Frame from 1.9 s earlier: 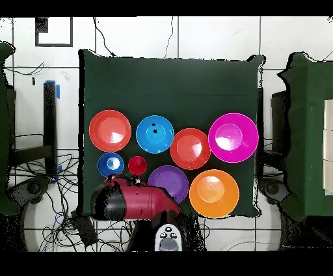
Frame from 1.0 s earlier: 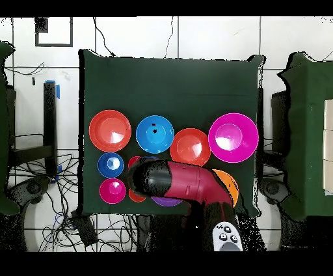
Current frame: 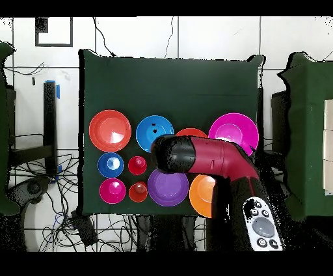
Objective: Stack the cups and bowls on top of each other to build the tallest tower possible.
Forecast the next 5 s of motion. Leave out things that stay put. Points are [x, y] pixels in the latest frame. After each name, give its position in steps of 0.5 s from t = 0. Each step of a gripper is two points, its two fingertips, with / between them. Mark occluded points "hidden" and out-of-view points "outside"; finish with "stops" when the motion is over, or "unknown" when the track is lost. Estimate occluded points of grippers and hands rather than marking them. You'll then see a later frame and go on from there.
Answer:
gripper: [169, 144]/[181, 147] [171, 147]/[182, 149] [165, 154]/[176, 155] [160, 160]/[171, 161] [151, 166]/[161, 169] [150, 174]/[159, 178] [150, 176]/[159, 181] [150, 178]/[159, 183] [144, 179]/[152, 185] [147, 179]/[155, 185] [150, 176]/[158, 183]

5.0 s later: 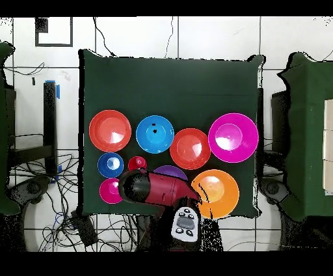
small orange-red cup: hidden hidden [138, 192] [138, 192] [138, 192] [138, 192] [138, 192] [135, 193] [132, 200] [133, 204] [137, 204]
gripper: [150, 176]/[158, 183] [151, 175]/[159, 182] [154, 175]/[161, 181] [156, 182]/[163, 188] [155, 188]/[162, 194] [155, 189]/[162, 195] [153, 188]/[160, 195] [148, 191]/[155, 197] [145, 191]/[152, 196] [148, 190]/[155, 196] [151, 187]/[158, 192]

